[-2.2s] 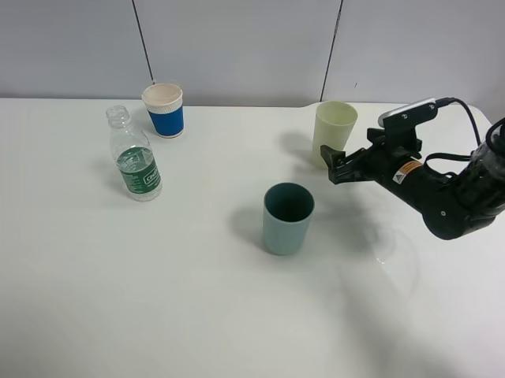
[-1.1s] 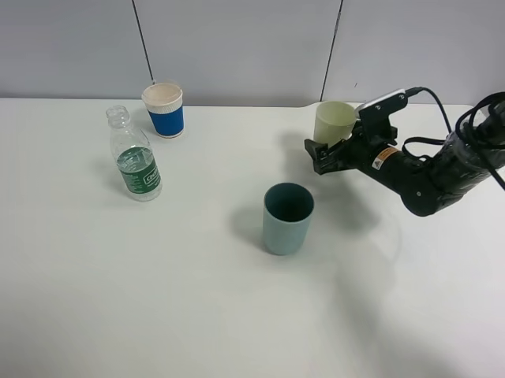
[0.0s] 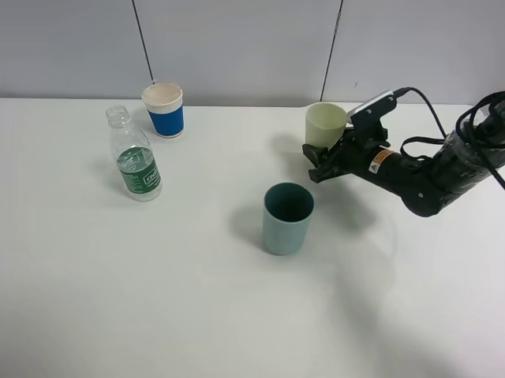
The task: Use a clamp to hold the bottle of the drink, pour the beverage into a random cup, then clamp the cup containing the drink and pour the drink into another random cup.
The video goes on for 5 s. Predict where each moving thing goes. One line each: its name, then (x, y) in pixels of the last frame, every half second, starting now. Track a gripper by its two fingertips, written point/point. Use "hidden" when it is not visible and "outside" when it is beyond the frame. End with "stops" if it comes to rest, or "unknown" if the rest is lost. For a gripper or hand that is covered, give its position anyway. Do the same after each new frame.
pale green plastic cup: (324, 135) (317, 101) (305, 101) (293, 106) (284, 120) (282, 137) (284, 137) (284, 144) (282, 147) (282, 143) (282, 143)
black robot gripper: (303, 146)/(324, 132) (296, 120)/(319, 100) (289, 125)/(309, 94) (282, 133)/(298, 91) (278, 150)/(286, 101) (284, 159)/(275, 111) (290, 154)/(273, 107) (293, 155)/(268, 116) (292, 151)/(264, 122) (293, 147)/(263, 119) (293, 144)/(262, 121)

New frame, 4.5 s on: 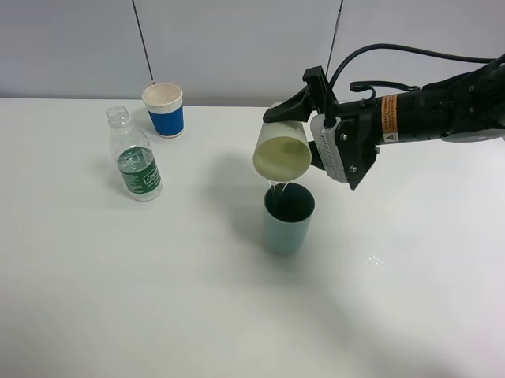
pale green plastic cup: (282, 143) (282, 143) (283, 140) (279, 139) (281, 113) (283, 86) (301, 67) (309, 94) (309, 119) (307, 129) (306, 132)
black robot gripper: (293, 147)/(264, 119) (293, 144)/(262, 121) (292, 139)/(261, 123) (289, 133)/(255, 125) (282, 122)/(270, 100) (275, 111)/(286, 74) (280, 89)/(307, 62) (286, 106)/(312, 91) (288, 129)/(312, 116) (286, 138)/(311, 126) (285, 140)/(311, 128)

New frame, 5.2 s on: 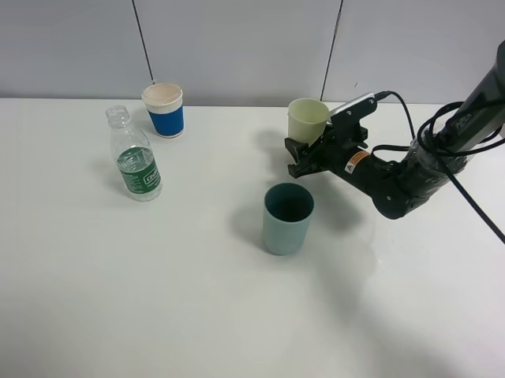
black robot gripper: (285, 139)/(311, 128) (279, 135)/(312, 120) (297, 67)/(329, 69) outside outside outside outside outside outside outside outside

